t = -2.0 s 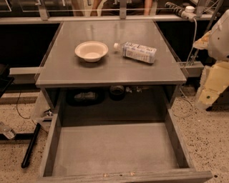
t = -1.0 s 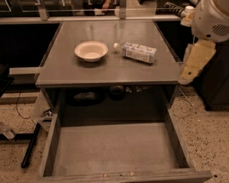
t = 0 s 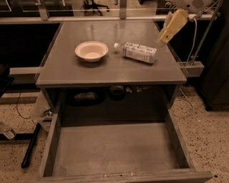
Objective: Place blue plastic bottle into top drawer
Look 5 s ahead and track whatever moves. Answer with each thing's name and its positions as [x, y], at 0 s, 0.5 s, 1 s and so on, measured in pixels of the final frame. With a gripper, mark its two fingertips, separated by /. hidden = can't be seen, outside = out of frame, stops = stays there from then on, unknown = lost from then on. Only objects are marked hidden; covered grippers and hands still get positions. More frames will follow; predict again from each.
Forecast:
robot gripper: [159, 45]/[160, 37] [156, 46]/[157, 38] [147, 49]/[149, 41] [142, 60]/[144, 52] [136, 65]/[139, 56] [131, 63]/[135, 55] [132, 57]/[135, 49] [135, 58]/[138, 50] [136, 60]/[138, 52] [136, 65]/[138, 57] [136, 67]/[138, 58]

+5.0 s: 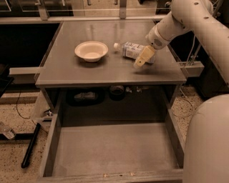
blue-labeled plastic bottle: [136, 52] [136, 52] [136, 53] [136, 54] [139, 57] [142, 60] [143, 62] [145, 61] [146, 60] [157, 81] [167, 102]
robot gripper: [136, 67]/[138, 58] [136, 63]/[139, 51] [136, 60]/[139, 49] [137, 60]/[140, 49] [140, 63]/[144, 52] [144, 66]/[147, 54] [144, 68]/[148, 55] [145, 68]/[151, 54] [147, 68]/[153, 52] [157, 91]/[164, 73] [168, 114]/[175, 93]

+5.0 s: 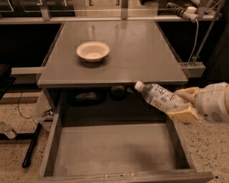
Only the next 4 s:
blue-labeled plastic bottle: [167, 102] [162, 108] [157, 114] [145, 120] [137, 122] [132, 124] [130, 128] stops
robot gripper: [168, 114]/[175, 93] [164, 119]/[170, 100] [159, 124]/[166, 107] [147, 130]/[152, 112] [139, 132]/[144, 114] [134, 133]/[139, 116] [132, 137]/[137, 120] stops

